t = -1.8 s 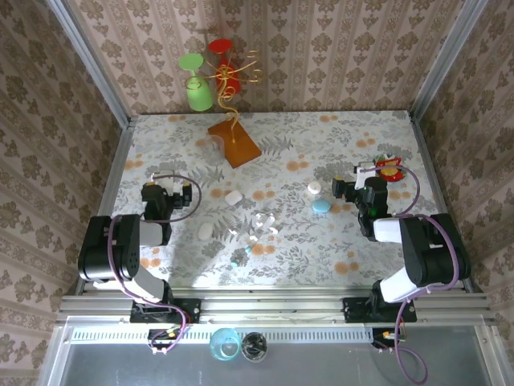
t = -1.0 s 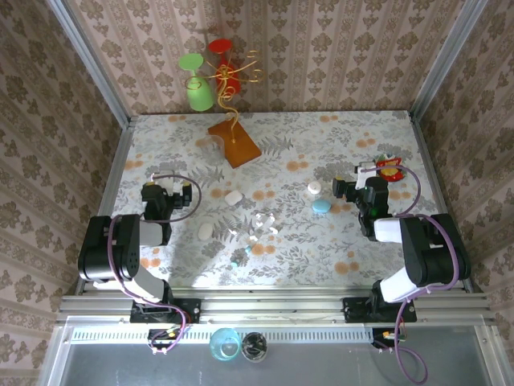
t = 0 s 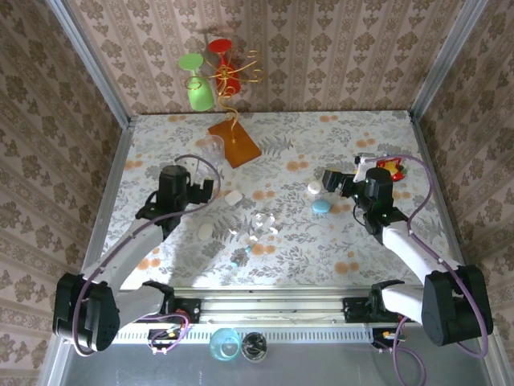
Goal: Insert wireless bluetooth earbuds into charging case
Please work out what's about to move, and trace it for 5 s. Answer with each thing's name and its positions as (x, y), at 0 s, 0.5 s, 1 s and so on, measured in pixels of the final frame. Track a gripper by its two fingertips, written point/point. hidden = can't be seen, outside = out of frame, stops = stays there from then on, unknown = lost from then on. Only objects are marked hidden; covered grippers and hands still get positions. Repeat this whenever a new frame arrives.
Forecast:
white oval charging case: (206, 232) hidden hidden hidden (268, 220) (272, 222) (277, 223) (275, 209) (273, 196) (273, 188) (273, 187)
robot's left gripper: (175, 174)/(205, 179) (192, 218)/(219, 224) (198, 230)/(217, 233) (201, 235)/(211, 236) (225, 216)/(234, 221) (264, 218)/(268, 228) (268, 217)/(271, 228) (266, 215)/(271, 228) (250, 194)/(267, 218) (258, 184)/(270, 207) (271, 178)/(277, 197)
robot's right gripper: (328, 169)/(354, 169) (278, 208)/(297, 197) (265, 222)/(281, 207) (266, 219)/(284, 206) (279, 200)/(296, 199) (279, 208)/(288, 210) (272, 215)/(277, 217) (271, 217)/(274, 218) (281, 196)/(281, 197) (280, 186)/(279, 189) (280, 186)/(279, 189)

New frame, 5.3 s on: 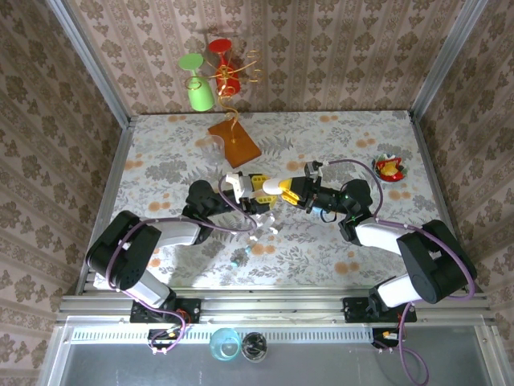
white oval charging case: (273, 187) (273, 186) (273, 186) (271, 190) (267, 199) (267, 205) stops
robot's left gripper: (274, 181)/(278, 195) (275, 183)/(278, 195) (276, 183)/(278, 194) (275, 185)/(278, 195) (269, 196)/(271, 206) (267, 204)/(268, 214) (270, 205)/(271, 215) stops
robot's right gripper: (280, 185)/(279, 189) (280, 185)/(279, 188) (280, 185)/(279, 188) (288, 180)/(286, 188) (294, 184)/(309, 172) (271, 218)/(280, 186) (271, 211)/(281, 179) (274, 198)/(286, 167) (273, 197)/(282, 172) (271, 195)/(279, 174) (271, 201)/(275, 186)

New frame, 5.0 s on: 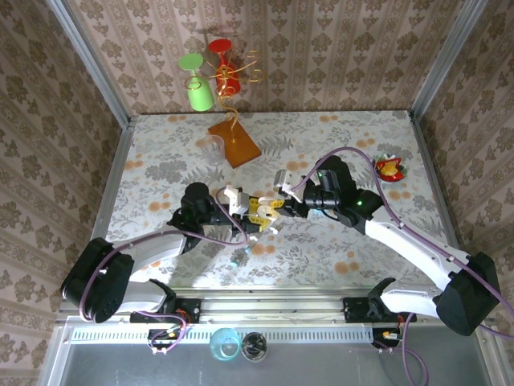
white oval charging case: (267, 209) (268, 207) (269, 204) (268, 203) (267, 203) (266, 200) (258, 194) (247, 188) (240, 183) (237, 181) (234, 179)
robot's left gripper: (270, 209)/(271, 220) (270, 207)/(271, 219) (270, 198)/(272, 218) (270, 199)/(272, 215) (271, 200)/(272, 214) (270, 200)/(271, 211) (254, 191)/(257, 200) (244, 185)/(248, 194) (241, 184)/(245, 193) (239, 181)/(243, 190) (236, 180)/(240, 189)
robot's right gripper: (271, 201)/(275, 188) (272, 200)/(272, 198) (272, 194)/(272, 192) (271, 192)/(272, 191) (271, 193)/(271, 191) (268, 197)/(273, 183) (280, 191)/(294, 171) (272, 205)/(286, 198) (253, 229)/(264, 223) (241, 235)/(250, 229) (242, 237)/(251, 230)

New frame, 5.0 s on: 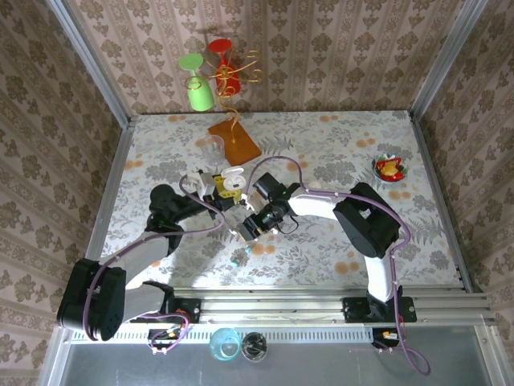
white oval charging case: (234, 179) (234, 179) (234, 179) (234, 179) (234, 179) (233, 175) (237, 173) (248, 177) (260, 181) (264, 182) (264, 182)
robot's left gripper: (236, 180)/(240, 189) (236, 180)/(240, 188) (236, 180)/(241, 189) (237, 179)/(241, 188) (237, 179)/(241, 188) (235, 176)/(240, 184) (242, 177)/(248, 184) (257, 184)/(263, 191) (263, 183)/(269, 190) stops
robot's right gripper: (241, 236)/(251, 230) (245, 240)/(251, 235) (246, 240)/(251, 236) (246, 240)/(251, 237) (249, 242)/(252, 240) (260, 229)/(264, 227) (285, 197)/(289, 196) (277, 182)/(281, 181) (264, 183)/(268, 182) (260, 182)/(264, 181) (259, 180)/(262, 180)

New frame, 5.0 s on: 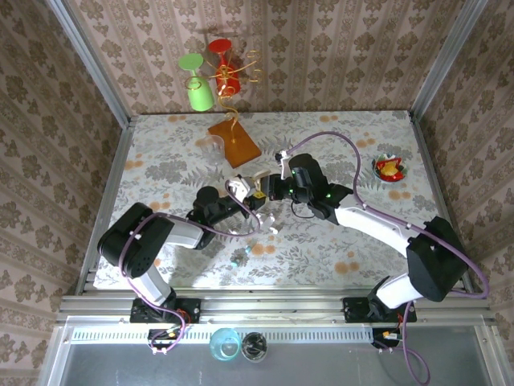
white oval charging case: (264, 182) (264, 182) (261, 181) (244, 174) (241, 174) (243, 176) (243, 176) (243, 177) (245, 183) (250, 190) (253, 195)
white earbud: hidden hidden hidden (240, 178) (237, 178) (239, 180) (239, 180) (239, 181) (241, 186) (246, 192) (249, 197)
robot's left gripper: (263, 182)/(269, 190) (264, 183)/(270, 190) (261, 181)/(266, 189) (242, 173)/(248, 180) (241, 175)/(248, 182) (243, 176)/(249, 183) (242, 177)/(249, 184) (242, 177)/(249, 185) (244, 184)/(250, 191) (248, 193)/(253, 201) (253, 196)/(257, 204)
robot's right gripper: (259, 180)/(262, 180) (257, 181)/(263, 180) (267, 186)/(274, 185) (269, 205)/(279, 204) (260, 215)/(268, 215) (259, 219)/(265, 220) (258, 219)/(263, 220) (259, 217)/(263, 217) (268, 196)/(272, 194) (265, 191)/(269, 188) (257, 194)/(260, 190)

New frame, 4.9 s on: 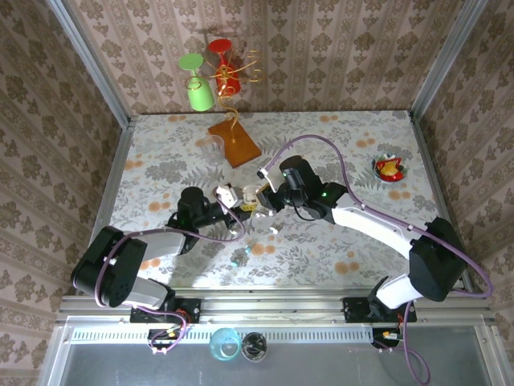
white oval charging case: (253, 195) (254, 195) (254, 195) (254, 195) (256, 197) (255, 191) (253, 184) (252, 180) (253, 176) (262, 179) (280, 178)
robot's left gripper: (252, 196)/(256, 204) (253, 195)/(257, 204) (253, 194)/(257, 203) (253, 194)/(258, 203) (257, 197)/(261, 206) (255, 192)/(259, 201) (253, 183)/(258, 191) (254, 178)/(259, 185) (255, 175)/(260, 182) (252, 172)/(262, 186) (241, 176)/(259, 199)
robot's right gripper: (257, 193)/(261, 189) (258, 195)/(261, 191) (256, 197)/(261, 191) (259, 188)/(270, 177) (252, 179)/(267, 169) (255, 183)/(270, 174) (270, 169)/(280, 170) (258, 175)/(265, 180) (255, 174)/(257, 178) (256, 175)/(258, 178) (286, 175)/(289, 179)

